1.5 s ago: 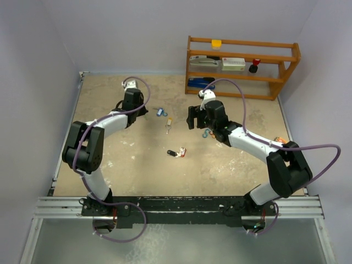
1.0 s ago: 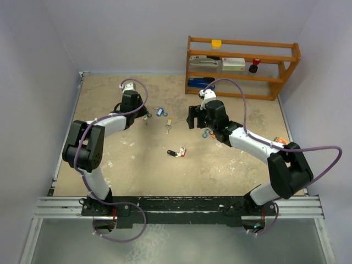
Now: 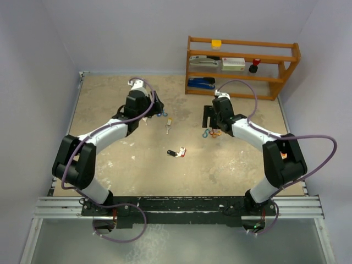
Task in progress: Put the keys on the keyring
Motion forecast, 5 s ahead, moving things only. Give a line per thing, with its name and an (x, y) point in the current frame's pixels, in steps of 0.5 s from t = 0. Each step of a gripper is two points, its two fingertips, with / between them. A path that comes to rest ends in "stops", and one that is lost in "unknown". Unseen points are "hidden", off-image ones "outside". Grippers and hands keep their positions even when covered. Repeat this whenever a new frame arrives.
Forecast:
teal S-shaped carabiner keyring: (206, 133) (206, 133) (206, 133) (205, 133) (202, 133) (197, 133) (197, 133) (197, 133) hidden hidden hidden
robot's left gripper: (151, 107)/(163, 105) (156, 108)/(168, 106) (156, 108)/(168, 106) (156, 108)/(168, 107) (156, 108)/(168, 107) (156, 108)/(168, 107) (168, 111)/(179, 112) (191, 124)/(201, 130) (193, 129)/(202, 138) (192, 128)/(200, 136) (194, 129)/(199, 134)
robot's right gripper: (204, 123)/(220, 124) (202, 129)/(214, 129) (198, 133)/(209, 133) (197, 134)/(208, 134) (193, 129)/(203, 129) (181, 130)/(191, 130) (196, 112)/(208, 114) (212, 107)/(226, 110) (220, 103)/(235, 107) stops

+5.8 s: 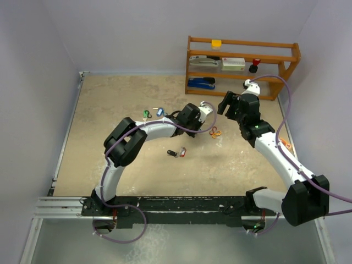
robot's left gripper: (197, 131)/(197, 132) (192, 129)/(193, 130) (166, 111)/(167, 111) (158, 110)/(159, 110) (156, 110)/(157, 110) stops
robot's right gripper: (220, 105)/(235, 109) (217, 109)/(232, 112) (201, 118)/(215, 118) (184, 136)/(194, 133) (183, 149)/(189, 145) (183, 152)/(187, 149) (184, 151)/(186, 149) (184, 144)/(184, 144) (179, 143)/(188, 138) (181, 148)/(188, 144) (181, 149)/(185, 147)

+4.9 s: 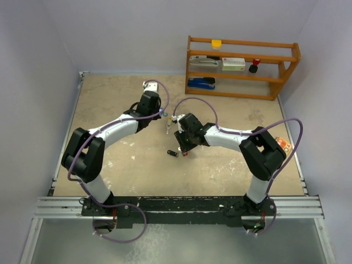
teal S-shaped carabiner keyring: hidden hidden hidden hidden hidden hidden hidden hidden (165, 106) (171, 110) (177, 115)
key with red tag: (184, 152) (184, 151) (184, 150) (184, 150) (184, 150) (184, 150) (184, 147) (182, 139) (181, 127) (181, 123) (181, 122)
robot's left gripper: (155, 112)/(156, 112) (154, 112)/(155, 112) (155, 111)/(156, 111) (155, 111)/(156, 111) (154, 112)/(155, 112) (153, 112)/(154, 112) (154, 112)/(154, 112) (156, 111)/(157, 111) (165, 107)/(166, 107) (170, 112)/(171, 112) (176, 117)/(177, 117)
robot's right gripper: (181, 150)/(186, 147) (182, 148)/(184, 147) (182, 144)/(182, 144) (178, 143)/(184, 140) (178, 146)/(182, 144) (178, 146)/(181, 145) (180, 145)/(180, 145) (182, 129)/(182, 129) (181, 124)/(181, 124) (182, 116)/(182, 116) (182, 116)/(182, 116)

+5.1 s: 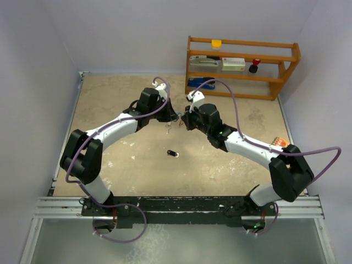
teal S-shaped carabiner keyring: (178, 116) (180, 118) (179, 120) (178, 122) (178, 122) (178, 122) (179, 121) (180, 119) (175, 112) (158, 107) (152, 107)
key with red tag: (181, 122) (182, 122) (182, 123) (182, 123) (182, 123) (183, 122) (182, 122) (180, 122) (176, 117) (160, 111) (154, 111)
robot's left gripper: (178, 117)/(178, 117) (180, 119)/(181, 119) (180, 120)/(180, 120) (180, 121)/(181, 121) (181, 122)/(181, 122) (180, 122)/(181, 122) (180, 122)/(181, 122) (180, 122)/(181, 122) (174, 112)/(175, 112) (152, 108)/(153, 108) (151, 109)/(152, 108)
robot's right gripper: (182, 117)/(182, 117) (182, 117)/(182, 117) (183, 118)/(183, 118) (183, 118)/(183, 118) (183, 118)/(183, 118) (184, 117)/(184, 117) (184, 117)/(184, 117) (190, 114)/(195, 112) (188, 117)/(203, 112) stops

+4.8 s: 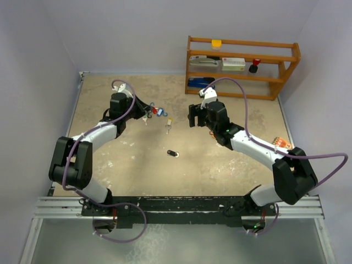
teal S-shaped carabiner keyring: (151, 106) (153, 108) (154, 109) (154, 109) (153, 113) (150, 119) (148, 118) (149, 115) (151, 113) (155, 114) (160, 115)
key with red tag: (154, 110) (153, 113) (152, 114) (152, 114) (151, 115) (153, 118) (148, 120) (148, 118) (150, 117) (153, 117) (159, 117)
robot's left gripper: (151, 108)/(152, 107) (153, 111)/(153, 111) (154, 112)/(155, 111) (154, 111)/(156, 109) (153, 112)/(156, 109) (150, 118)/(156, 112) (145, 117)/(152, 112) (148, 115)/(150, 114) (149, 114)/(151, 113) (153, 114)/(154, 114) (163, 113)/(164, 113)
robot's right gripper: (189, 115)/(204, 111) (189, 116)/(204, 112) (189, 117)/(204, 112) (189, 117)/(204, 113) (189, 117)/(204, 113) (189, 117)/(204, 113) (189, 117)/(204, 113) (189, 117)/(204, 113) (189, 117)/(204, 113) (188, 117)/(203, 113) (174, 120)/(186, 117)

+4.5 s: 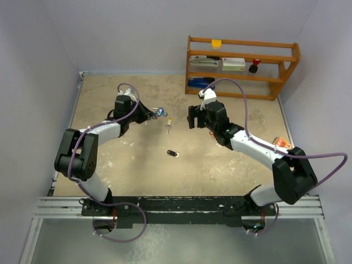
teal S-shaped carabiner keyring: (156, 114) (160, 115) (165, 115) (170, 115) (171, 116) (172, 116) (174, 116) (177, 116) stops
key with red tag: (153, 117) (160, 117) (167, 118) (173, 118) (174, 118) (173, 119) (174, 119) (177, 120) (180, 120) stops
robot's left gripper: (154, 114)/(155, 114) (164, 113)/(164, 113) (168, 114)/(168, 114) (170, 114)/(170, 114) (171, 114)/(171, 114) (171, 115)/(172, 115) (170, 115)/(173, 114) (160, 107)/(166, 106) (158, 107)/(163, 106) (156, 108)/(163, 107) (152, 109)/(159, 106)
robot's right gripper: (188, 118)/(203, 113) (173, 120)/(184, 117) (169, 116)/(178, 115) (174, 111)/(180, 112) (174, 111)/(178, 111) (175, 111)/(176, 111) (176, 112)/(176, 112) (184, 112)/(184, 112) (182, 112)/(182, 112) (178, 106)/(185, 107) (183, 110)/(191, 110)

